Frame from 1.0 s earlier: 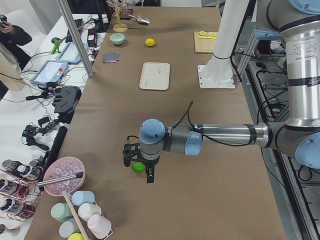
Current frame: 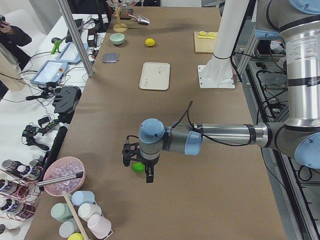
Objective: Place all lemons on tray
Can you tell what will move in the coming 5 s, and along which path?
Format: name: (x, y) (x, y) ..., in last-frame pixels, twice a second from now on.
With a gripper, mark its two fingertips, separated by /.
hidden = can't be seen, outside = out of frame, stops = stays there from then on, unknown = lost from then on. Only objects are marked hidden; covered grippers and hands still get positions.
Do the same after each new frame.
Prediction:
green lemon: (138, 167) (138, 167) (138, 167) (138, 167) (138, 167) (138, 167) (138, 167) (138, 167) (138, 166) (138, 146) (139, 120)
left gripper: (150, 182)/(150, 176) (150, 183)/(150, 176) (149, 183)/(150, 176) (143, 181)/(144, 175) (136, 176)/(137, 168) (136, 177)/(138, 167) (136, 177)/(139, 166) (136, 176)/(139, 165) (134, 171)/(138, 164) (134, 151)/(138, 144) (135, 125)/(138, 118)
right gripper: outside outside (149, 14)/(149, 12) (149, 24)/(149, 21) (149, 33)/(150, 30) (149, 37)/(150, 33) (150, 41)/(150, 37) (150, 43)/(150, 40) (150, 44)/(150, 41) (150, 44)/(149, 41) (147, 47)/(147, 43)

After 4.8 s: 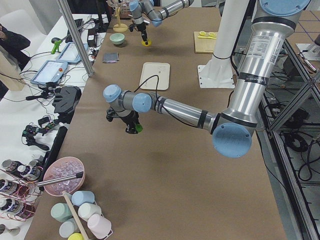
green lemon: (137, 128) (142, 106) (147, 90) (150, 83) (153, 77) stops
yellow lemon: (146, 43) (148, 49) (150, 54) (153, 57) (155, 61) (155, 63) stops
left gripper: (133, 133)/(136, 127) (139, 111)/(141, 105) (144, 94)/(146, 88) (148, 86)/(149, 81) (150, 81)/(151, 76) (147, 86)/(148, 79) (142, 94)/(144, 86) (134, 113)/(135, 105) (126, 132)/(128, 125) (132, 154)/(133, 147) (137, 175)/(138, 168)
right gripper: (146, 44)/(146, 41) (148, 50)/(148, 47) (150, 55)/(150, 52) (152, 59)/(152, 55) (154, 61)/(154, 58) (153, 61)/(153, 57) (152, 57)/(152, 54) (149, 44)/(149, 41) (146, 31)/(146, 28) (147, 20)/(147, 18) (149, 10)/(149, 8)

